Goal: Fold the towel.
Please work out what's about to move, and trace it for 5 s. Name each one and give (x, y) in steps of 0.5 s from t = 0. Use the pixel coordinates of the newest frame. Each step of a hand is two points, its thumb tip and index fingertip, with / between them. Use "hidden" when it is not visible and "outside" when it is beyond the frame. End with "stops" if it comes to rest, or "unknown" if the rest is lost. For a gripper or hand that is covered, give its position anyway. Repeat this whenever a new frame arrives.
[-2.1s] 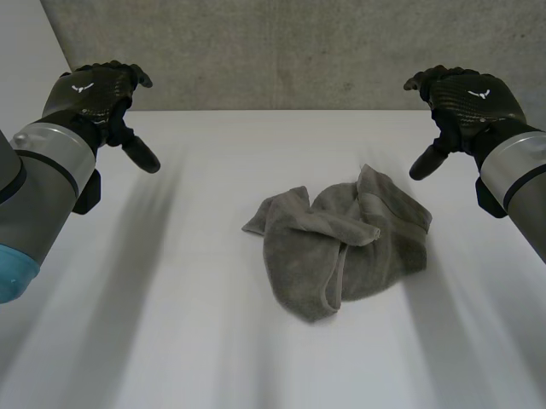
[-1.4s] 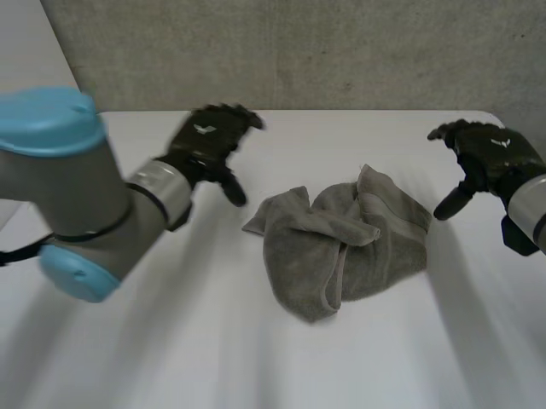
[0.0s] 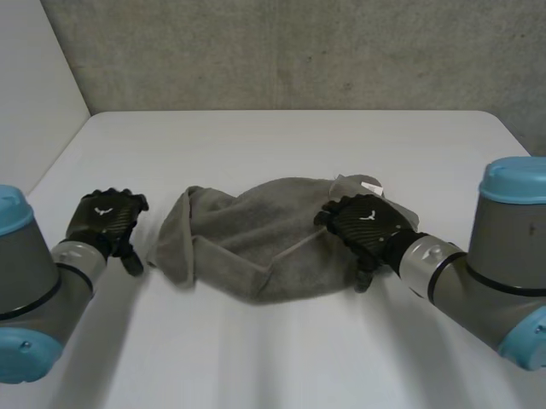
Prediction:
gray towel: (280, 238) (280, 238) (276, 239) (272, 239) (268, 240) (265, 239) (263, 237) (263, 239) (263, 240) (262, 240) (266, 168)
left robot hand: (136, 271)/(146, 209) (157, 261)/(176, 185) (160, 272)/(180, 212) (162, 284)/(185, 239) (165, 296)/(189, 267) (162, 291)/(184, 264) (158, 289)/(179, 263) (159, 292)/(181, 266) (160, 297)/(182, 270) (155, 298)/(178, 271) (150, 295)/(172, 268)
right robot hand: (360, 288)/(317, 222) (351, 287)/(307, 224) (352, 290)/(309, 227) (353, 292)/(310, 229) (355, 295)/(311, 232) (355, 252)/(317, 200) (368, 222)/(341, 189) (398, 251)/(369, 218) (423, 271)/(392, 236) (429, 267)/(398, 237) (423, 268)/(390, 239)

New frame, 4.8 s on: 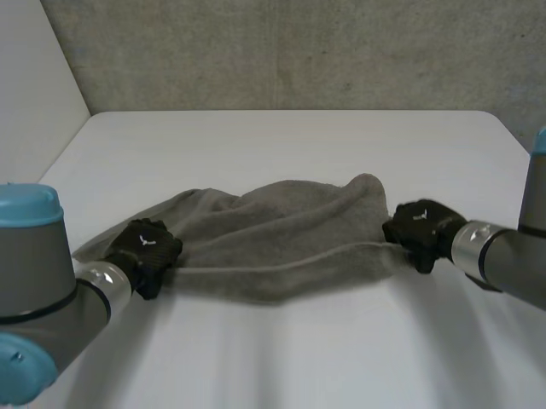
gray towel: (260, 240) (275, 60) (270, 115) (264, 171) (260, 215) (260, 213) (260, 211) (275, 215) (288, 229) (291, 225) (291, 220)
left robot hand: (150, 295)/(172, 268) outside outside outside (160, 291)/(177, 255) (165, 278)/(180, 246) (169, 265)/(182, 237) (131, 253)/(146, 223) (125, 231)/(139, 205) (152, 203)/(166, 179) (161, 192)/(177, 157)
right robot hand: (423, 268)/(390, 239) outside outside outside (434, 232)/(418, 209) (436, 231)/(420, 208) (438, 230)/(422, 207) (468, 213)/(450, 192) (472, 212)/(449, 192) (447, 201)/(427, 181) (435, 194)/(416, 161)

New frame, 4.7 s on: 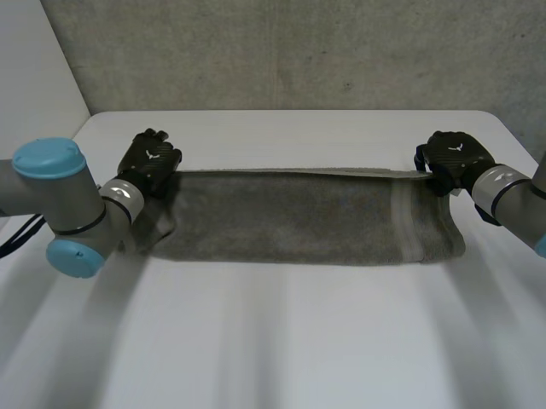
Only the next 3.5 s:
gray towel: (292, 218) (290, 220) (288, 222) stops
left robot hand: (161, 193)/(175, 167) (161, 192)/(179, 150) (157, 192)/(179, 136) (142, 202)/(168, 139) (139, 212)/(159, 156) (117, 213)/(137, 153) (109, 249)/(132, 187) (112, 247)/(132, 187)
right robot hand: (437, 189)/(421, 170) (433, 197)/(413, 156) (429, 214)/(404, 154) (424, 260)/(390, 193) (427, 276)/(391, 213) (435, 270)/(402, 212) (451, 261)/(428, 219) (467, 245)/(450, 222)

